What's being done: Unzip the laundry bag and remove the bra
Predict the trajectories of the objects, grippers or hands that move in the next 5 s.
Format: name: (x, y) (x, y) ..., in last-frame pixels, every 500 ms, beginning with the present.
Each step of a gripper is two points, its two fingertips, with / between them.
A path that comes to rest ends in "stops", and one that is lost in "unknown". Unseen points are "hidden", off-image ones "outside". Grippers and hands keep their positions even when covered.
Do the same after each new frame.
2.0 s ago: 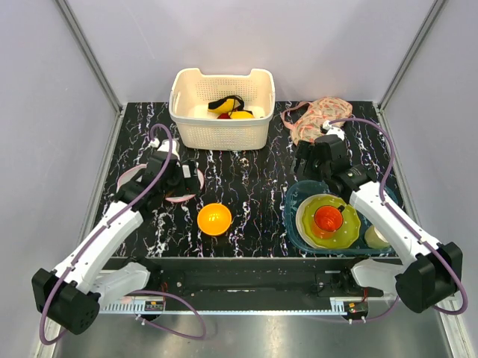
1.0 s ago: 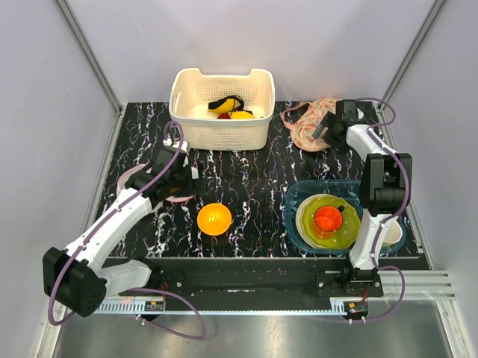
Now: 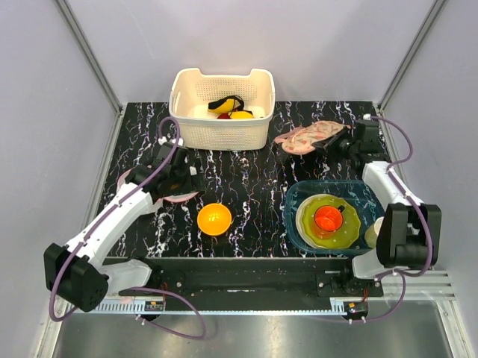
pink floral laundry bag: (311, 137) (297, 150) (294, 151) (294, 151) (289, 153) (276, 161) (263, 172) (254, 179) (249, 181) (244, 183) (244, 180)
robot's left gripper: (179, 190)/(205, 186) (214, 184)/(234, 179) (252, 166)/(273, 172) (261, 162)/(282, 177) (265, 163)/(279, 175) (259, 165)/(259, 165) (230, 168)/(230, 168) (229, 172)/(229, 172) (227, 174)/(227, 174) (199, 140)/(217, 149) (220, 168)/(230, 168)
robot's right gripper: (314, 146)/(314, 146) (297, 149)/(297, 149) (289, 156)/(289, 156) (289, 161)/(289, 161) (285, 158)/(285, 158) (292, 129)/(311, 140) (287, 152)/(302, 142) (268, 167)/(274, 147) (257, 171)/(258, 163) (245, 163)/(245, 163) (237, 155)/(237, 155)

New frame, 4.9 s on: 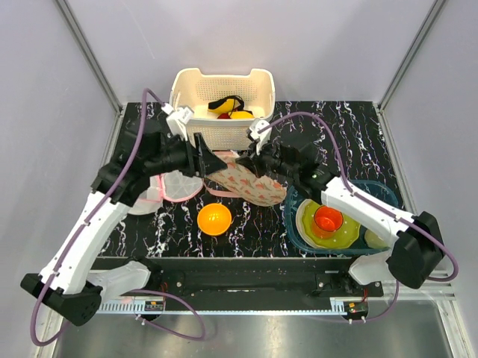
pink floral laundry bag: (245, 180) (242, 180) (241, 181) (243, 183) (240, 186) (239, 188) stops
robot's left gripper: (215, 162)/(226, 163) (225, 157)/(231, 153) (220, 155)/(224, 150) (225, 170)/(228, 163) (215, 152)/(224, 150) (228, 179)/(234, 177) (230, 180)/(231, 179) (229, 179)/(229, 179) (220, 179)/(220, 179) (220, 183)/(227, 179) (229, 185)/(237, 180)
robot's right gripper: (238, 159)/(238, 159) (235, 163)/(235, 163) (234, 163)/(234, 163) (230, 164)/(230, 164) (235, 176)/(235, 176) (235, 183)/(235, 183) (234, 182)/(234, 182) (235, 184)/(235, 184) (240, 188)/(240, 188) (242, 191)/(242, 191) (243, 193)/(243, 193)

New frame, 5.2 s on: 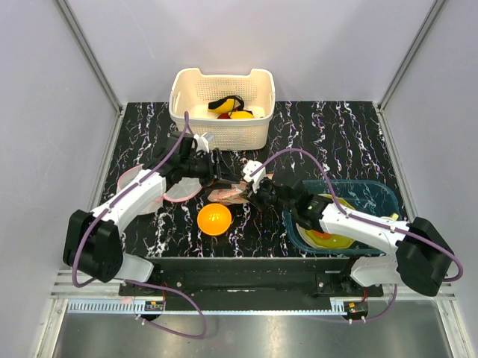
pink floral laundry bag: (241, 190) (241, 190) (242, 190) (242, 190) (244, 189) (249, 187) (248, 183) (253, 182) (252, 184) (235, 189) (233, 191)
orange bowl: (214, 219) (214, 219) (214, 219) (214, 219) (214, 219) (214, 219) (214, 219) (214, 219) (212, 220) (204, 224) (200, 227)
robot's left gripper: (232, 186)/(239, 181) (239, 183)/(240, 183) (237, 185)/(239, 185) (238, 188)/(239, 187) (237, 187)/(237, 187) (214, 177)/(214, 177) (212, 169)/(212, 169) (218, 170)/(218, 170) (220, 171)/(220, 171) (204, 158)/(204, 158) (205, 169)/(205, 169)
robot's right gripper: (243, 193)/(243, 193) (243, 194)/(243, 194) (244, 195)/(244, 195) (244, 195)/(244, 195) (244, 194)/(244, 194) (248, 181)/(248, 181) (251, 186)/(259, 180) (241, 189)/(257, 166) (233, 177)/(234, 177) (236, 168)/(236, 168) (246, 184)/(265, 169)

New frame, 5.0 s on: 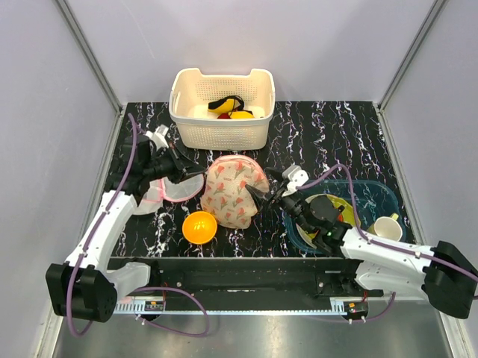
pink floral laundry bag: (233, 191) (233, 190) (237, 191) (246, 192) (251, 184) (247, 189) (238, 194) (238, 195) (238, 196) (240, 194) (246, 188)
robot's left gripper: (205, 169)/(205, 169) (237, 163)/(237, 163) (247, 170)/(247, 170) (249, 168)/(249, 168) (227, 159)/(227, 159) (209, 167)/(209, 167) (209, 165)/(209, 165) (213, 163)/(213, 163) (213, 163)/(213, 163) (215, 159)/(215, 159) (201, 157)/(201, 157)
robot's right gripper: (246, 184)/(266, 168) (243, 168)/(262, 141) (255, 188)/(262, 159) (254, 175)/(254, 173) (272, 176)/(272, 176) (274, 178)/(275, 178) (244, 179)/(260, 155) (222, 180)/(231, 155) (225, 175)/(226, 151) (230, 169)/(230, 169) (248, 159)/(248, 159)

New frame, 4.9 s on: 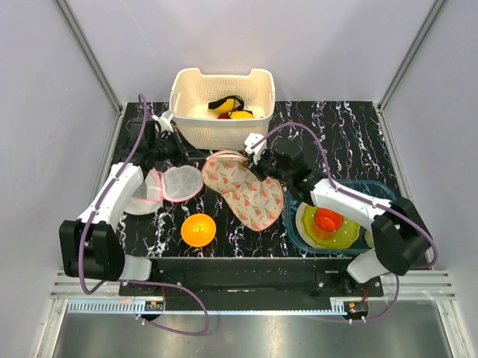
pink floral laundry bag: (245, 189) (247, 184) (238, 183) (237, 183) (236, 183) (234, 186) (232, 188) (235, 187) (236, 193) stops
navy blue bra: hidden hidden hidden hidden hidden hidden (243, 181) (242, 181) (239, 181) (238, 180) (245, 159)
robot's left gripper: (205, 155)/(205, 155) (201, 168)/(201, 168) (191, 180)/(202, 168) (179, 169)/(194, 156) (181, 174)/(196, 161) (213, 180)/(228, 168) (239, 179)/(253, 169) (232, 184)/(232, 184) (221, 203)/(221, 203) stops
robot's right gripper: (244, 163)/(244, 163) (248, 154)/(248, 154) (244, 155)/(262, 148) (261, 174)/(283, 170) (269, 175)/(269, 175) (256, 193)/(256, 193) (247, 195)/(247, 195) (241, 184)/(254, 172) (240, 186)/(260, 176) (237, 190)/(255, 182) (254, 170)/(254, 170)

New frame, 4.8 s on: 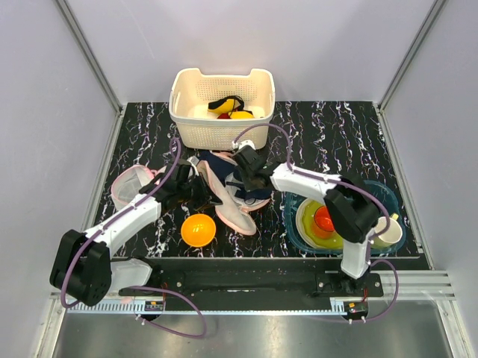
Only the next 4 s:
pink floral laundry bag: (236, 193) (244, 195) (252, 197) (250, 194) stops
navy blue bra: (238, 178) (256, 130) (275, 81) (258, 69) (240, 86) (233, 101) (232, 106) stops
robot's left gripper: (221, 202)/(221, 202) (238, 193)/(238, 193) (260, 191)/(262, 190) (235, 183)/(253, 181) (177, 178)/(198, 170) (180, 186)/(201, 178) (185, 182)/(206, 176) (189, 179)/(210, 174) (190, 188)/(210, 183)
robot's right gripper: (251, 183)/(251, 183) (262, 135)/(262, 135) (282, 66)/(282, 66) (270, 46)/(270, 46) (244, 74)/(244, 74) (238, 93)/(261, 89) (279, 132)/(306, 131) (298, 189)/(324, 192) (298, 190)/(324, 194)

